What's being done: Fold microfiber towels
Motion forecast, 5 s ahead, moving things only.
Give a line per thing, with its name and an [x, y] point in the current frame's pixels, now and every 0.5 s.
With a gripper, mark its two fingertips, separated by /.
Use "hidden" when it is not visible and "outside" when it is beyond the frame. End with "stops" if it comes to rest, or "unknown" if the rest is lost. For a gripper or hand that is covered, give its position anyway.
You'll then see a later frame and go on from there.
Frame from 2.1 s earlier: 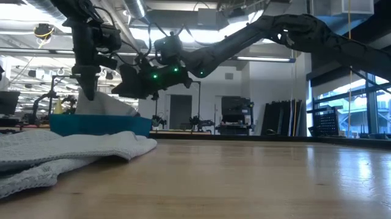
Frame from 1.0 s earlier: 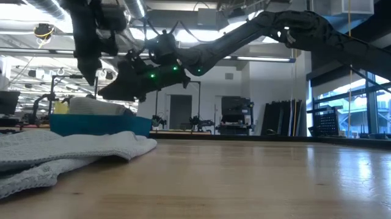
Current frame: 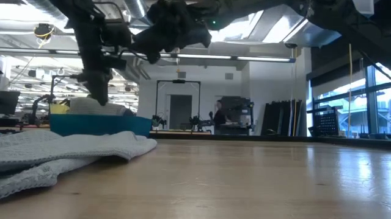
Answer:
folded white towel: [100, 113] [103, 116] [103, 117] [103, 118] [103, 118] [103, 118] [100, 121] stops
robot's left gripper: [106, 103]/[103, 106] [116, 87]/[117, 92] [108, 101]/[106, 102] [114, 106]/[115, 111] [115, 97]/[116, 102] [100, 101]/[104, 105] [97, 111]/[99, 117] [120, 57]/[124, 57] [117, 68]/[114, 62] [143, 32]/[143, 25] [149, 36]/[148, 27]
robot's right gripper: [135, 37]/[130, 46] [139, 43]/[134, 51] [139, 37]/[133, 45] [134, 25]/[126, 35] [134, 22]/[126, 32] [135, 9]/[128, 20] [137, 6]/[128, 19] [148, 30]/[149, 37] [147, 84]/[151, 91] [145, 118]/[148, 121] [166, 134]/[167, 137]

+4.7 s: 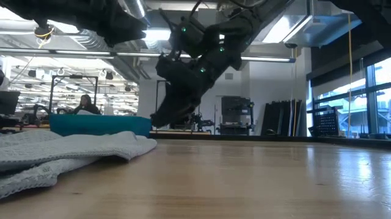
white waffle-weave towel: [61, 155] [61, 155] [61, 155] [61, 155] [61, 155] [61, 155] [61, 155] [59, 156] [126, 145] [173, 147] [223, 165]
robot's left gripper: [147, 35]/[147, 28] [147, 36]/[146, 27] [151, 28]/[153, 21] [163, 34]/[165, 29] [165, 30]/[168, 27] [160, 30]/[162, 29] [160, 29]/[162, 29] [160, 29]/[162, 30] [163, 34]/[167, 33] [164, 36]/[167, 35] [164, 38]/[167, 33]
robot's right gripper: [152, 123]/[155, 126] [166, 135]/[167, 138] [174, 142]/[165, 141] [207, 161]/[189, 156] [154, 130]/[139, 123] [139, 122]/[124, 110] [103, 174]/[94, 144] [113, 166]/[112, 164] [156, 116]/[156, 115] [231, 142]/[230, 141] [306, 163]/[301, 161]

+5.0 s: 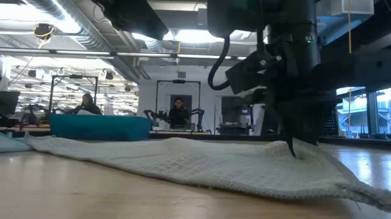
white waffle-weave towel: [223, 165] [237, 171] [237, 170] [218, 160] [186, 144] [155, 137] [153, 136] [153, 137] [153, 137] [153, 137] [133, 141]
robot's left gripper: [164, 38]/[167, 33] [165, 40]/[168, 35] [166, 42]/[170, 38] [167, 45]/[171, 41] [166, 41]/[167, 40] [158, 47]/[159, 51] [159, 73]/[164, 71] [158, 102]/[159, 94] [152, 109]/[152, 98] [144, 132]/[142, 120] [100, 147]/[98, 131]
robot's right gripper: [306, 163]/[301, 161] [357, 168]/[346, 166] [338, 165]/[329, 162] [316, 123]/[307, 123] [235, 111]/[233, 110] [180, 98]/[180, 97] [172, 92]/[172, 91] [177, 96]/[176, 95] [178, 96]/[176, 96] [178, 97]/[177, 96] [182, 100]/[182, 100]

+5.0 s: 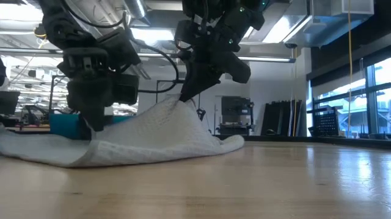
white waffle-weave towel: [133, 141] [133, 141] [128, 139] [125, 138] [121, 138] [117, 141] [109, 145] [104, 148] [104, 148] [104, 148] [108, 148]
robot's left gripper: [100, 147]/[98, 131] [112, 138]/[112, 127] [107, 107]/[107, 101] [87, 105]/[87, 105] [73, 108]/[73, 108] [47, 122]/[47, 122] [15, 121]/[15, 121] [13, 124]/[13, 124] [14, 124]/[14, 124] [19, 124]/[19, 124] [50, 118]/[50, 118]
robot's right gripper: [182, 100]/[182, 100] [182, 100]/[181, 99] [193, 117]/[191, 116] [186, 113]/[184, 112] [181, 110]/[177, 107] [207, 126]/[196, 119] [228, 146]/[215, 140] [215, 142]/[205, 134] [217, 143]/[206, 135] [212, 141]/[199, 133] [206, 139]/[201, 136]

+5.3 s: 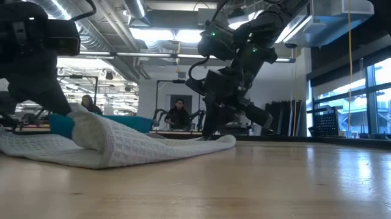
white waffle-weave towel: [112, 147] [115, 145] [111, 143] [113, 137] [111, 137] [108, 136] [103, 144] [101, 148] [99, 143] [99, 145] [100, 150]
robot's left gripper: [67, 113]/[67, 113] [62, 109]/[62, 109] [29, 108]/[29, 108] [10, 107]/[10, 107] [2, 108]/[2, 108] outside outside outside [66, 55]/[65, 51] [20, 114]/[20, 112] outside
robot's right gripper: [204, 138]/[203, 137] [179, 115]/[179, 115] [178, 110]/[178, 110] [169, 94]/[169, 94] [167, 95]/[167, 95] [170, 96]/[170, 96] [168, 97]/[167, 93] [182, 117]/[179, 112] [204, 136]/[198, 132] [209, 137]/[202, 135] [215, 147]/[207, 145]

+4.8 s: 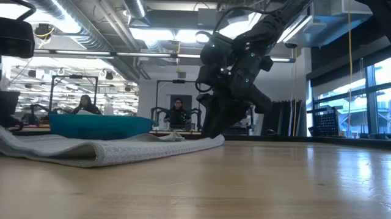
white waffle-weave towel: [101, 150] [99, 150] [99, 150] [144, 153] [175, 161] [192, 168] stops
robot's left gripper: [0, 119]/[0, 117] [5, 118]/[4, 115] [33, 111]/[35, 100] [99, 73]/[99, 61] [118, 84]/[116, 71] [171, 36]/[168, 19] [185, 72]/[184, 63] [182, 74]/[181, 66] [178, 81]/[179, 77] [189, 83]/[192, 78] [194, 72]/[198, 69]
robot's right gripper: [210, 137]/[203, 135] [220, 153]/[212, 151] [213, 150]/[207, 148] [265, 156]/[256, 162] outside/[378, 191] outside/[379, 149] [303, 149]/[296, 149] [299, 148]/[293, 145] [306, 122]/[301, 120] [292, 94]/[288, 95] [311, 93]/[302, 94]

